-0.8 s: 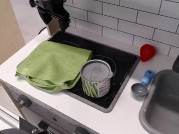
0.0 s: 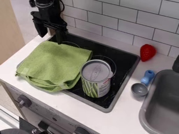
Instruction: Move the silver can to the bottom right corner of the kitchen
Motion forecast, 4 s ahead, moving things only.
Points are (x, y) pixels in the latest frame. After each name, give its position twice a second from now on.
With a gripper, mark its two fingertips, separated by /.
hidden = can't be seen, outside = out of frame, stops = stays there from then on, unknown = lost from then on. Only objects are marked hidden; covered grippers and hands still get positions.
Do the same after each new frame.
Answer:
silver can with green bean label: (96, 78) (96, 78) (96, 78) (96, 78) (97, 81) (101, 85) (107, 93) (113, 96) (114, 96)
black robot gripper: (42, 37)/(60, 44) (49, 43)/(69, 47) (55, 48)/(78, 50) (64, 58)/(88, 55) (74, 67)/(98, 61) (83, 77)/(108, 69) (91, 85)/(115, 77) (97, 86)/(121, 77) (84, 66)/(108, 57)

